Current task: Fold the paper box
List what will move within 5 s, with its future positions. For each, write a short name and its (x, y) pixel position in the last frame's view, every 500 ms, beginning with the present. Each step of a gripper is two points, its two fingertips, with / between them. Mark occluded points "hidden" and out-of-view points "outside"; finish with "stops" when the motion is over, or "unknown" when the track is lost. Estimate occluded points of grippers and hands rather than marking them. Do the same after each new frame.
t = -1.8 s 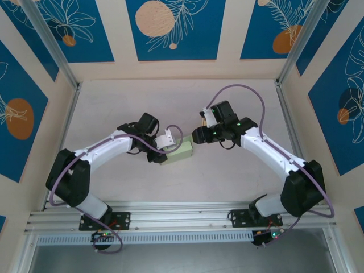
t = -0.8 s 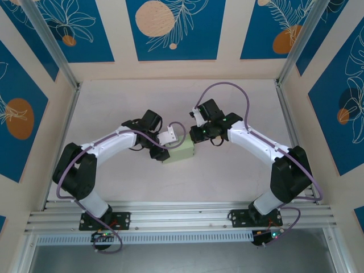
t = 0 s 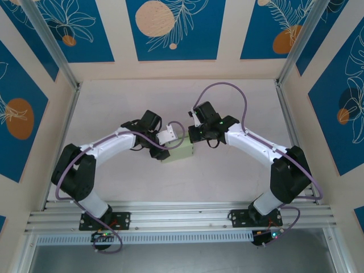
robot's left gripper: (164, 146)/(168, 154) (163, 144)/(167, 152) (163, 145)/(167, 153) (160, 138)/(168, 152) (152, 135)/(160, 143) (147, 143)/(152, 147) (151, 142)/(152, 142) (152, 141)/(152, 142) (148, 138)/(152, 141) stops

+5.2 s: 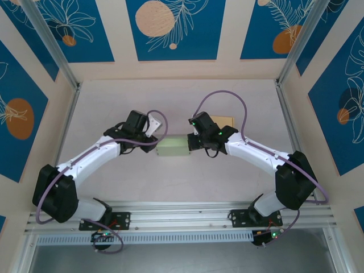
robot's left gripper: (149, 137)/(154, 141) (153, 139)/(153, 139) (154, 140)/(154, 140) (154, 140)/(154, 140) (156, 139)/(156, 139) (156, 141)/(156, 141) (157, 140)/(157, 141) (158, 138)/(158, 138) stops

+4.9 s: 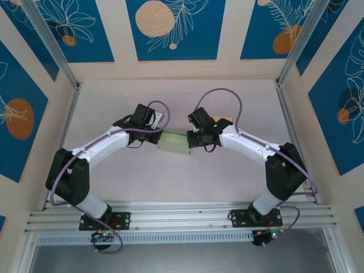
light green paper box: (175, 142) (175, 141) (175, 140) (176, 139) (180, 136) stops
robot's left gripper: (158, 135)/(158, 135) (157, 135)/(157, 135) (157, 135)/(157, 135) (157, 135)/(157, 135) (157, 136)/(157, 136) (157, 136)/(158, 136) (156, 140)/(163, 142) (155, 133)/(164, 135) (148, 126)/(161, 126) (149, 125)/(157, 123) (156, 126)/(162, 124)
robot's right gripper: (192, 141)/(193, 140) (193, 138)/(197, 137) (192, 137)/(196, 137) (192, 136)/(193, 136) (189, 128)/(190, 128) (191, 133)/(192, 133) (197, 136)/(197, 136) (197, 136)/(197, 136) (193, 130)/(197, 131) stops

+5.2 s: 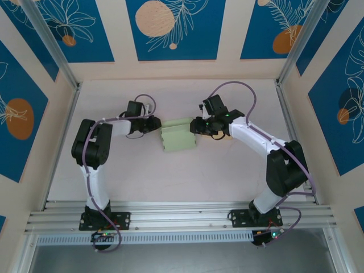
light green paper box: (178, 135) (178, 125) (175, 139) (177, 139) (179, 140) (181, 139) (182, 137) (182, 133) (180, 130) (179, 132) (177, 135)
robot's left gripper: (160, 126)/(162, 125) (162, 112)/(162, 112) (160, 120)/(161, 121) (158, 123)/(158, 123) (159, 121)/(160, 122) (161, 126)/(163, 127) (160, 127)/(161, 128) (160, 124)/(161, 124) (149, 122)/(160, 124) (156, 149)/(164, 149) (161, 142)/(162, 142)
robot's right gripper: (192, 129)/(199, 129) (196, 127)/(203, 128) (201, 129)/(210, 129) (201, 134)/(210, 134) (198, 133)/(207, 133) (196, 145)/(205, 145) (195, 145)/(204, 144) (198, 143)/(202, 142) (198, 142)/(199, 142) (195, 145)/(196, 145) (187, 152)/(196, 149)

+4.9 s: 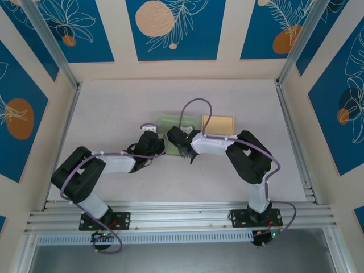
light green paper box: (179, 135) (171, 134) (173, 137) (175, 140) (183, 141) (184, 141) (185, 142) (185, 135) (180, 136) (179, 140) (179, 140)
robot's left gripper: (162, 142)/(162, 142) (158, 143)/(159, 143) (160, 144)/(160, 144) (156, 145)/(165, 145) (149, 136)/(164, 139) (158, 128)/(168, 133) (169, 129)/(173, 131) (170, 126)/(170, 126) (166, 130)/(166, 130) (163, 141)/(170, 143) (151, 139)/(165, 146)
robot's right gripper: (189, 149)/(195, 148) (185, 144)/(197, 142) (187, 145)/(192, 145) (188, 147)/(196, 148) (191, 140)/(204, 139) (199, 141)/(211, 141) (196, 137)/(206, 137) (196, 134)/(200, 134) (192, 135)/(196, 135) (192, 142)/(195, 142) (192, 144)/(195, 143)

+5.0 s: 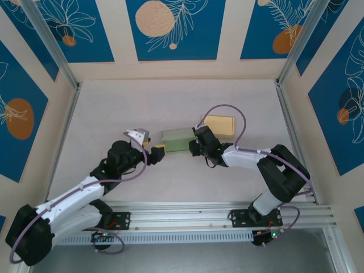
light green paper box: (179, 140) (179, 141) (178, 145) (178, 145) (177, 145) (177, 145) stops
robot's left gripper: (151, 139)/(164, 145) (170, 121)/(174, 123) (179, 136)/(182, 136) (178, 136)/(181, 136) (170, 127)/(179, 129) (155, 133)/(160, 134) (160, 135)/(162, 135) stops
robot's right gripper: (192, 144)/(195, 143) (192, 144)/(195, 144) (189, 150)/(198, 147) (192, 148)/(208, 145) (195, 148)/(207, 148) (188, 148)/(200, 147) (187, 149)/(198, 149) (187, 151)/(195, 151) stops

